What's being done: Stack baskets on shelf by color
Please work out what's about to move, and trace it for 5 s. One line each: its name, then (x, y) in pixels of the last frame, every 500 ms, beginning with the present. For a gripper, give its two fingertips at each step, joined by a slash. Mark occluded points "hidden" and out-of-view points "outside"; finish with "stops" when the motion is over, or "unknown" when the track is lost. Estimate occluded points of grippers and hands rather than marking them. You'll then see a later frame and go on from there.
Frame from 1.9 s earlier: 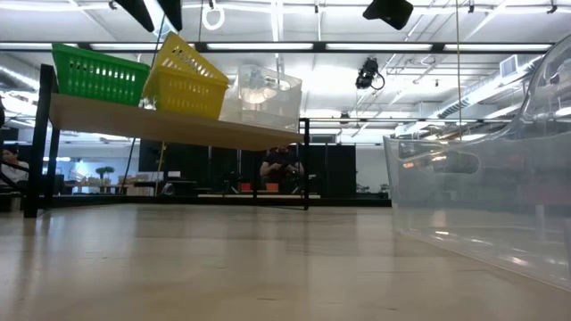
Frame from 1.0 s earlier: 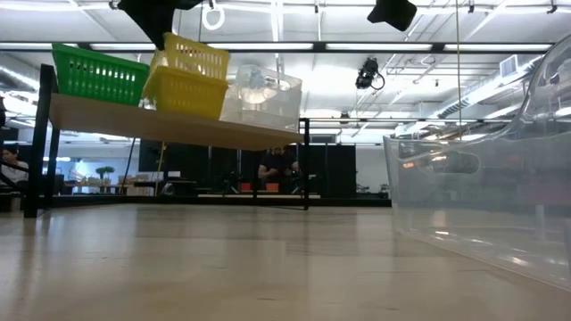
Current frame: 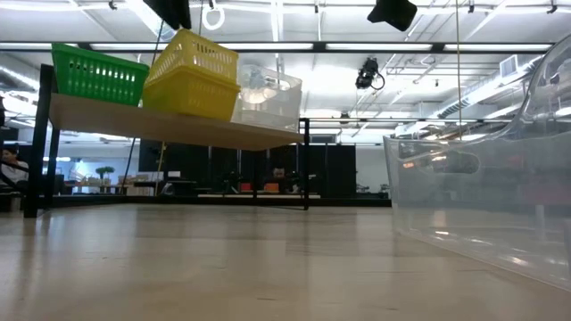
yellow plastic basket: (194, 61) (194, 61) (191, 88) (193, 88) (195, 88) (197, 87) (198, 87) (198, 87) (199, 88) (200, 89) (194, 88)
robot's left gripper: (191, 29)/(181, 28) (205, 2)/outside (204, 51)/(218, 43) (208, 45)/(219, 36) (186, 62)/(198, 59) (191, 79)/(205, 78) (206, 43)/(222, 30) (203, 62)/(219, 54) (198, 72)/(207, 69) (197, 74)/(201, 72) (194, 69)/(195, 69)
robot's right gripper: outside/(371, 20) outside/(371, 20) outside/(375, 20) outside/(381, 24) outside/(380, 25) outside/(384, 23) stops

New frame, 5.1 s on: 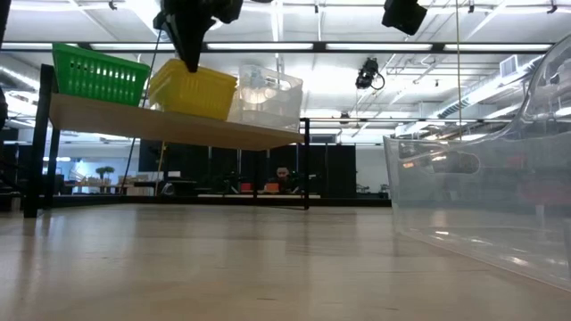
green plastic basket: hidden hidden hidden hidden hidden hidden hidden hidden hidden (566, 119) (498, 61)
robot's left gripper: (193, 69)/(194, 69) (187, 70)/(190, 70) (183, 64)/(188, 62) (224, 11)/(230, 5) outside outside outside outside outside outside outside
robot's right gripper: outside/(386, 25) outside/(386, 25) outside/(398, 32) outside/(509, 31) outside outside outside outside outside outside outside

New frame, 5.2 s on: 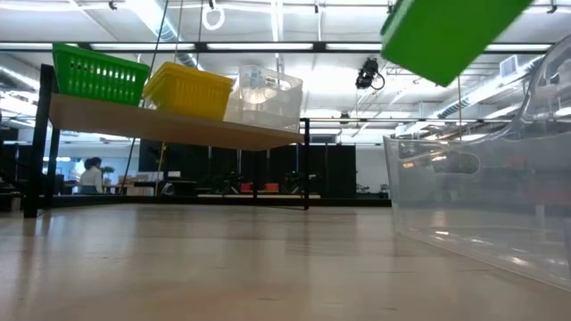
green plastic basket: (453, 22) (341, 3) (312, 2) hidden hidden (243, 2) hidden hidden (112, 1) (104, 9) (96, 16)
robot's left gripper: outside outside outside outside outside outside outside outside outside outside (40, 21)/(39, 21)

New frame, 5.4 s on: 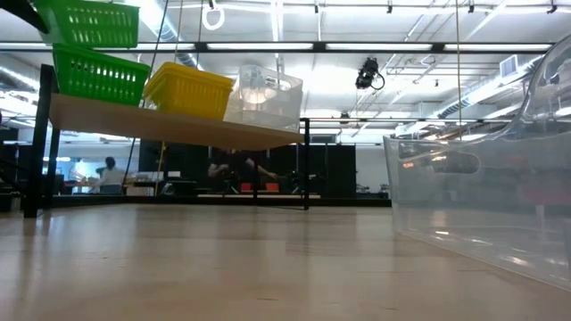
green plastic basket: (89, 22) (94, 57) (101, 67) stops
robot's left gripper: (53, 27)/(52, 27) (55, 63)/(47, 64) (66, 25)/(55, 27) (84, 9)/(69, 9) (112, 14)/(101, 6) (101, 6)/outside (114, 47)/(114, 35) (124, 59)/(126, 55) (119, 71)/(120, 71) (113, 74)/(113, 74) (116, 67)/(118, 65)

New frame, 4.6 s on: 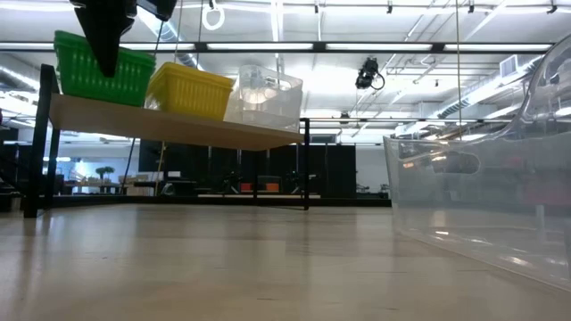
robot's left gripper: (112, 74)/(113, 74) (123, 56)/(127, 52) (128, 55)/(132, 52) (135, 61)/(137, 59) (131, 44)/(134, 38) outside outside outside outside outside outside

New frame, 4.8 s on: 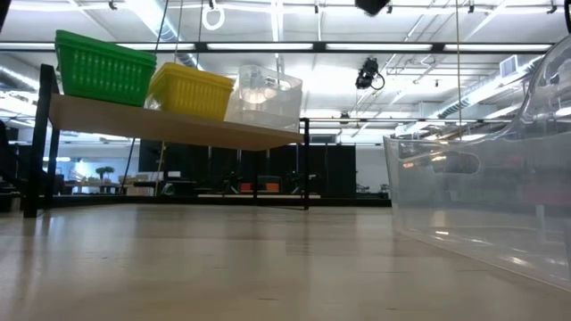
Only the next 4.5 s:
clear plastic bin: (500, 183) (500, 183) (417, 110) (335, 37) (291, 22) (257, 11) (244, 37) (249, 67) (254, 77) (259, 82)
robot's left gripper: outside outside (522, 94)/(525, 92) outside outside outside (244, 19)/(244, 19) (248, 29)/(248, 29) (251, 28)/(251, 28) (256, 28)/(256, 27)
robot's right gripper: outside outside outside outside outside outside (558, 37)/(553, 69) (569, 33)/(563, 67) outside/(566, 67) outside/(567, 66)

